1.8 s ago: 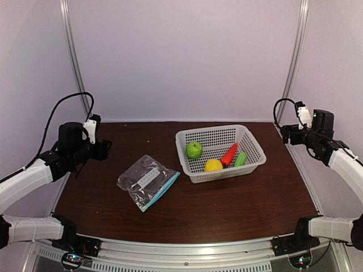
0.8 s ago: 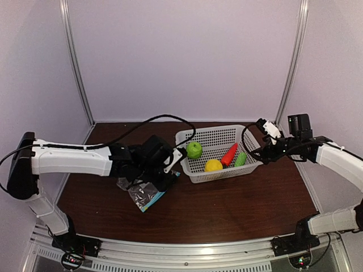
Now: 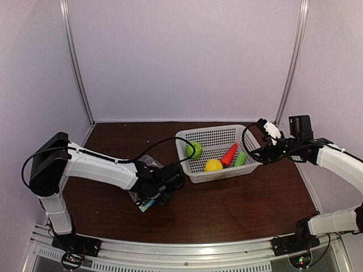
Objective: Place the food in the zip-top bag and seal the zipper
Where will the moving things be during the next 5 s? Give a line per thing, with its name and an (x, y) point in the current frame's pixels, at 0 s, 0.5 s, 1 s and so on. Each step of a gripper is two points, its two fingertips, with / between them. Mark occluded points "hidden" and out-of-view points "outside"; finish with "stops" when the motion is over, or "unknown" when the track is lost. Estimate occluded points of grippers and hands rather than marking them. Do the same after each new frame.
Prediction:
clear zip-top bag: (147, 181) (144, 175) (141, 169) (142, 162) (137, 158) (140, 159) (145, 161) (147, 162) (145, 162) (147, 162) (157, 161)
orange toy carrot with leaves: (228, 157) (228, 157) (228, 157) (228, 157) (228, 157) (231, 158) (231, 157) (231, 157) (231, 157) (232, 146) (227, 121)
robot's left gripper: (158, 187)/(164, 193) (152, 183)/(152, 183) (139, 164)/(139, 164) (133, 156)/(133, 156) (127, 152)/(127, 152) (129, 152)/(129, 152) (136, 153)/(136, 153) (139, 155)/(139, 155) (137, 155)/(137, 155) (139, 155)/(139, 155) (150, 155)/(150, 155)
robot's right gripper: (250, 153)/(262, 139) (251, 149)/(260, 136) (240, 141)/(243, 128) (233, 158)/(229, 146) (230, 165)/(224, 156) (228, 164)/(226, 161) (234, 130)/(233, 127) (232, 161)/(227, 152) (234, 166)/(227, 158) (232, 156)/(229, 151) (228, 117)/(229, 112)

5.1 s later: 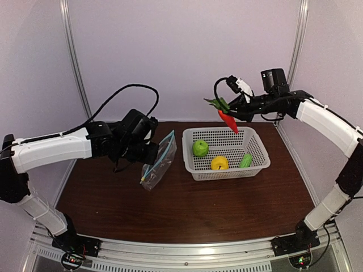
clear zip-top bag: (159, 161) (170, 150) (168, 148) (165, 145) (171, 148) (171, 162) (170, 172) (167, 165) (163, 168) (165, 168) (157, 169)
orange toy carrot with leaves: (225, 115) (209, 84) (197, 91) (185, 101) (182, 122) (180, 150) (179, 159) (175, 162) (173, 166) (173, 167) (164, 168)
robot's left gripper: (154, 154)/(154, 154) (170, 139)/(170, 139) (169, 138)/(169, 138) (167, 136)/(167, 136) (164, 140)/(164, 140) (173, 137)/(173, 137) (178, 148)/(178, 148) (167, 151)/(167, 151) (163, 152)/(163, 152) (161, 154)/(161, 154) (153, 153)/(153, 153)
robot's right gripper: (224, 111)/(227, 108) (204, 73)/(205, 76) (191, 81)/(192, 83) (187, 95)/(190, 97) (183, 118)/(186, 121) (179, 142)/(183, 145) (177, 149)/(184, 154) (184, 129)/(195, 132) (177, 145)/(187, 144) (181, 141)/(194, 133) (240, 141)/(248, 138)

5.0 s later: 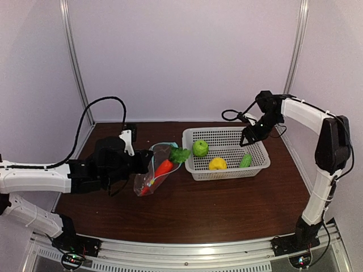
clear zip-top bag: (157, 169) (152, 170) (151, 170) (155, 170) (160, 172) (163, 172) (157, 173) (151, 175) (150, 175) (154, 175) (158, 178)
orange toy carrot with leaves: (164, 168) (160, 169) (159, 170) (162, 169) (167, 172) (168, 174) (163, 174) (155, 177) (153, 177) (157, 177) (161, 182)
green toy cucumber: (245, 163) (244, 162) (240, 149) (232, 120) (181, 140) (175, 148) (174, 159) (172, 168) (172, 172) (171, 167) (166, 162)
robot's right gripper: (241, 145)/(249, 142) (239, 161)/(251, 160) (235, 164)/(242, 163) (226, 122)/(231, 122) (176, 144)/(179, 141) (168, 152)/(172, 151) (159, 166)/(171, 164) (166, 161)/(173, 159) (162, 166)/(169, 164) (166, 143)/(170, 143) (161, 138)/(166, 139)

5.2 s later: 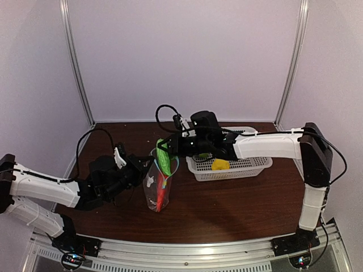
clear zip-top bag: (159, 179) (154, 179) (152, 176) (156, 177) (156, 178) (157, 179) (158, 179) (164, 178) (172, 175) (179, 169) (169, 181)
orange toy carrot with leaves: (162, 184) (152, 183) (149, 176) (155, 176) (156, 177) (158, 178) (159, 178) (163, 180) (170, 177) (180, 168) (172, 186)
green toy cucumber: (164, 159) (161, 176) (155, 183) (159, 186) (159, 188) (160, 189) (160, 190) (168, 190) (179, 184) (188, 177) (180, 189)
yellow toy fruit: (220, 165) (220, 165) (220, 165) (220, 165) (220, 165) (214, 163) (199, 158) (173, 172) (168, 173) (173, 173) (163, 183)
robot's left gripper: (153, 158)/(153, 158) (150, 155)/(150, 155) (149, 156)/(149, 156) (154, 160)/(154, 160) (155, 162)/(155, 162) (155, 162)/(155, 162) (157, 164)/(157, 164) (163, 160)/(163, 160) (166, 160)/(166, 160) (160, 157)/(160, 157) (160, 165)/(161, 165)
robot's right gripper: (159, 148)/(163, 149) (156, 164)/(163, 166) (165, 147)/(180, 151) (216, 134)/(230, 124) (221, 166)/(231, 154) (218, 168)/(222, 163) (211, 152)/(214, 144) (174, 175)/(177, 168) (163, 177)/(172, 169) (181, 160)/(188, 146) (186, 157)/(191, 147)

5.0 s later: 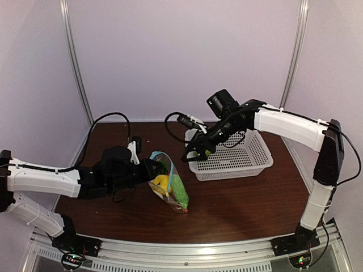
clear zip-top bag: (168, 182) (171, 182) (171, 182) (171, 182) (170, 180) (169, 181) (172, 182) (174, 182) (168, 183) (163, 179) (162, 177)
orange toy carrot with leaves: (172, 187) (172, 186) (172, 186) (172, 186) (171, 186) (171, 186) (173, 187) (175, 187) (165, 185) (159, 178) (158, 176)
green toy cucumber: (179, 190) (181, 190) (181, 190) (181, 191) (179, 192) (177, 195) (178, 196) (178, 198) (170, 197) (162, 190) (158, 188)
yellow toy fruit: (162, 184) (164, 183) (164, 183) (164, 183) (164, 181) (164, 181) (167, 182) (169, 182) (167, 179) (159, 175) (156, 175)
green toy apple: (202, 148) (202, 148) (202, 148) (199, 146) (199, 146) (198, 146) (197, 144) (194, 135) (177, 179) (176, 182) (174, 180)
robot's left gripper: (160, 165)/(162, 165) (147, 161)/(157, 157) (151, 170)/(161, 168) (154, 169)/(156, 168) (158, 164)/(158, 164) (162, 163)/(162, 163) (163, 164)/(163, 164) (167, 163)/(167, 163) (171, 159)/(171, 159) stops
robot's right gripper: (183, 159)/(188, 149) (204, 138)/(218, 129) (202, 153)/(214, 144) (206, 148)/(210, 145) (199, 146)/(210, 139) (196, 148)/(207, 141) (200, 149)/(208, 143) (198, 131)/(203, 124) (177, 182)/(179, 173) (175, 183)/(180, 173) (168, 183)/(176, 172)

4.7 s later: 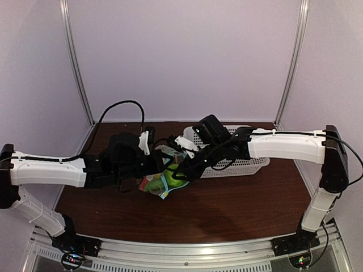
clear zip-top bag: (162, 173) (163, 180) (166, 185) (170, 186) (169, 186) (167, 187) (168, 184) (172, 179) (176, 179) (168, 186) (161, 188)
orange toy carrot with leaves: (157, 173) (158, 179) (165, 182) (163, 187) (162, 188) (162, 188) (165, 185) (175, 181) (184, 186) (175, 195) (165, 193)
green toy cucumber: (159, 184) (157, 192) (162, 198) (163, 199) (163, 199) (163, 199) (165, 197) (169, 194) (170, 196) (164, 203) (159, 201)
yellow toy fruit: (155, 171) (156, 178) (161, 182) (166, 183) (167, 184) (166, 184) (165, 181) (171, 174) (178, 175) (168, 183) (163, 187)
green toy apple: (175, 175) (173, 184) (171, 191) (181, 193) (180, 196) (177, 197) (177, 193) (176, 183) (171, 180) (163, 187) (157, 193)
robot's left gripper: (173, 160)/(173, 160) (169, 162)/(169, 162) (171, 164)/(171, 164) (164, 165)/(177, 168) (165, 209)/(175, 222) (160, 200)/(169, 211) (158, 198)/(163, 205) (159, 188)/(160, 190) (153, 189)/(155, 190) (149, 187)/(151, 189) (146, 191)/(148, 192)
robot's right gripper: (173, 176)/(181, 167) (174, 171)/(182, 156) (181, 174)/(191, 156) (187, 170)/(187, 170) (185, 173)/(185, 173) (184, 173)/(184, 173) (184, 173)/(184, 173) (193, 160)/(193, 160) (195, 158)/(196, 157) (176, 159)/(179, 150) (163, 206)/(165, 202)

